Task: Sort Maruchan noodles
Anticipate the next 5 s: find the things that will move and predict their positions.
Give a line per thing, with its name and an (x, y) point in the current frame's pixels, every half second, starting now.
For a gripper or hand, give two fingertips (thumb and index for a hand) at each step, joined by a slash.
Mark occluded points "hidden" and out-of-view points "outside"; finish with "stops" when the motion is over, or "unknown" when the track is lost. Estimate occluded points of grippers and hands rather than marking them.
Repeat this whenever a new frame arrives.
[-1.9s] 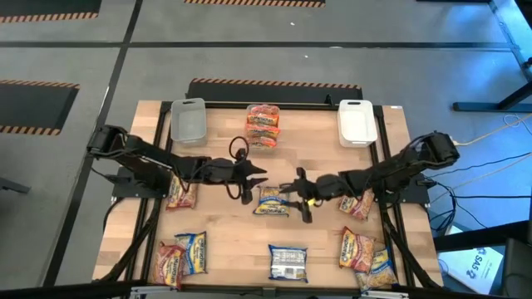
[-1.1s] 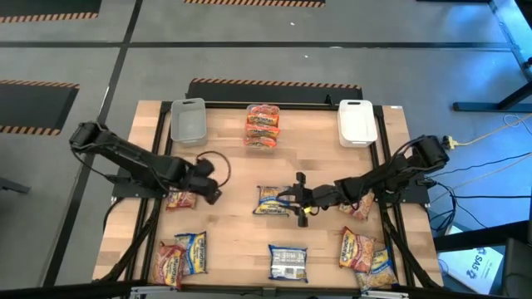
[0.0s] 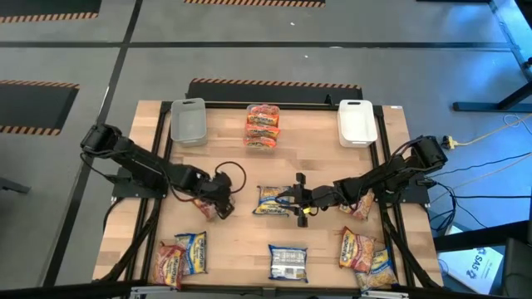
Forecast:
robot's left gripper: (224, 198)/(228, 204) (216, 189)/(220, 196) (204, 182)/(209, 191) (214, 197)/(217, 203) (217, 201)/(218, 202) (219, 194)/(219, 194) (215, 156)/(215, 156) (202, 113)/(202, 113) (193, 95)/(193, 95) (188, 99)/(188, 99) (194, 111)/(194, 111)
robot's right gripper: (278, 206)/(278, 196) (278, 206)/(278, 196) (278, 206)/(278, 196) (278, 205)/(279, 195) (278, 204)/(279, 194) (278, 204)/(279, 194) (278, 204)/(279, 194) (278, 204)/(279, 194) (278, 191)/(278, 181) (281, 182)/(282, 173) (280, 182)/(281, 173)

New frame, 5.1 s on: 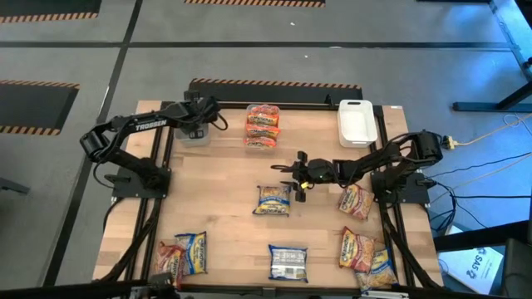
robot's left gripper: (195, 111)/(195, 111) (196, 105)/(196, 105) (202, 100)/(202, 100) (200, 102)/(200, 102) (202, 104)/(202, 105) (202, 100)/(202, 105) (204, 94)/(207, 100) (198, 98)/(202, 104) (197, 100)/(200, 105) (198, 100)/(200, 104) (197, 105)/(198, 108)

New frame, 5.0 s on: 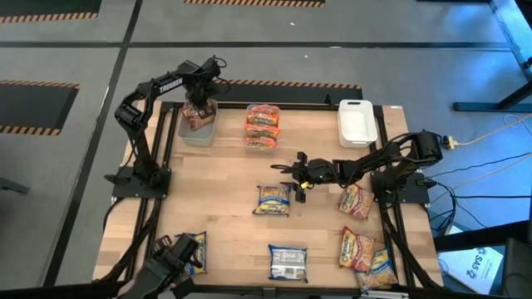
human hand: outside (150, 287)/(143, 275) (169, 272)/(163, 261) (172, 270)/(164, 260) (174, 268)/(165, 259) outside outside outside outside outside outside
robot's left gripper: (197, 105)/(198, 108) (198, 103)/(198, 103) (204, 96)/(204, 96) (205, 99)/(205, 100) (208, 94)/(208, 99) (239, 117)/(241, 122) (255, 170)/(255, 174) (253, 203)/(253, 207) (256, 200)/(256, 209) (257, 207)/(256, 218) (245, 230)/(245, 239)
robot's right gripper: (280, 183)/(280, 174) (280, 182)/(280, 173) (280, 182)/(280, 173) (280, 182)/(281, 173) (280, 182)/(281, 173) (280, 182)/(281, 173) (279, 190)/(280, 181) (277, 211)/(276, 201) stops

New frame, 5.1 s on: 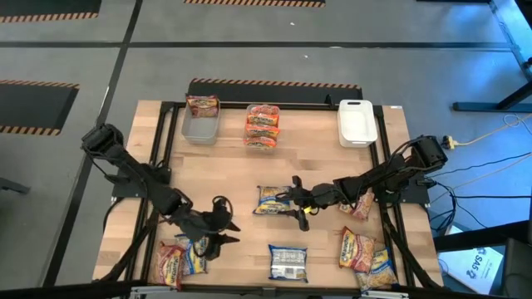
red Maruchan noodle packet: (170, 265) (170, 265) (170, 266) (169, 266) (168, 266) (167, 265) (165, 264) (182, 261) (200, 239) (222, 208) (235, 183)
blue and yellow Maruchan noodle packet: (191, 253) (191, 253) (191, 253) (191, 253) (191, 253) (191, 253) (190, 252) (194, 251) (208, 242) (212, 234) (209, 234)
robot's left gripper: (241, 231)/(240, 240) (215, 231)/(216, 239) (176, 247)/(180, 254) (177, 254)/(181, 260) (181, 254)/(185, 260) (178, 255)/(181, 260) (179, 256)/(179, 256) (187, 248)/(187, 248) (205, 228)/(205, 228) (224, 207)/(225, 207) (235, 178)/(235, 178)
robot's right gripper: (277, 212)/(276, 202) (277, 212)/(276, 202) (277, 210)/(276, 200) (277, 210)/(276, 200) (277, 208)/(276, 198) (277, 207)/(277, 197) (277, 207)/(277, 197) (277, 207)/(277, 197) (277, 207)/(276, 197) (273, 205)/(273, 193) (253, 205)/(254, 189)

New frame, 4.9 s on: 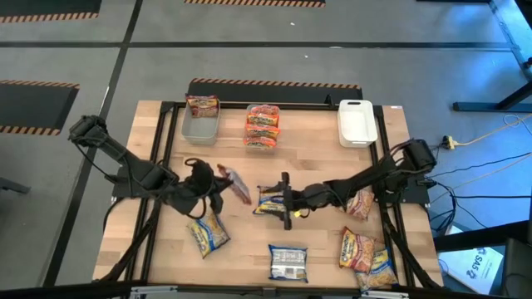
red Maruchan noodle packet: (234, 184) (235, 178) (233, 178) (230, 182) (231, 196) (233, 201) (235, 203) (237, 205) (238, 205) (239, 203) (234, 188)
robot's left gripper: (233, 181)/(233, 181) (236, 176)/(236, 176) (236, 175)/(237, 177) (231, 176)/(234, 181) (226, 182)/(226, 189) (239, 204)/(238, 211) (252, 192)/(252, 201) (245, 190)/(245, 207) (244, 199)/(242, 215) (241, 201)/(240, 210) (235, 191)/(234, 198)
robot's right gripper: (260, 209)/(260, 193) (243, 188)/(248, 175) (244, 182)/(245, 181) (244, 184)/(245, 184) (246, 204)/(246, 204) (249, 208)/(249, 207) (249, 206)/(249, 206) (248, 206)/(248, 206) (249, 207)/(249, 207) (248, 205)/(248, 205) (255, 201)/(254, 194)

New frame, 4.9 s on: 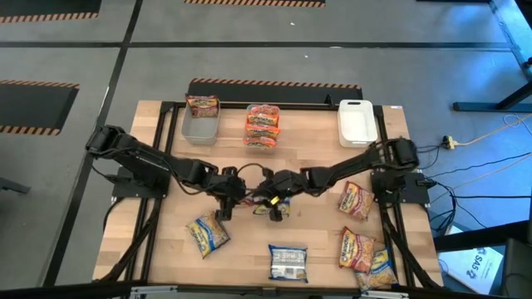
red Maruchan noodle packet: (239, 199) (212, 145) (198, 110) (207, 111) (209, 113) (209, 112) (209, 112) hidden (209, 112) stops
human hand: outside outside (152, 292)/(151, 281) (157, 284)/(157, 272) outside (156, 275)/(155, 260) (160, 276)/(157, 265) outside outside outside outside
robot's left gripper: (239, 197)/(238, 204) (217, 139)/(218, 146) (204, 105)/(205, 111) (210, 112)/(210, 118) (215, 111)/(216, 116) (209, 104)/(212, 113) (208, 98)/(211, 108) (232, 112)/(235, 122) (256, 180)/(252, 191) (254, 198)/(253, 210) (254, 192)/(255, 204)
robot's right gripper: (251, 204)/(250, 199) (274, 188)/(273, 179) (280, 190)/(279, 182) (282, 192)/(282, 184) (282, 192)/(281, 184) (281, 191)/(281, 183) (280, 191)/(280, 183) (280, 194)/(279, 186) (300, 209)/(299, 201) (345, 193)/(348, 186) (356, 202)/(360, 195)

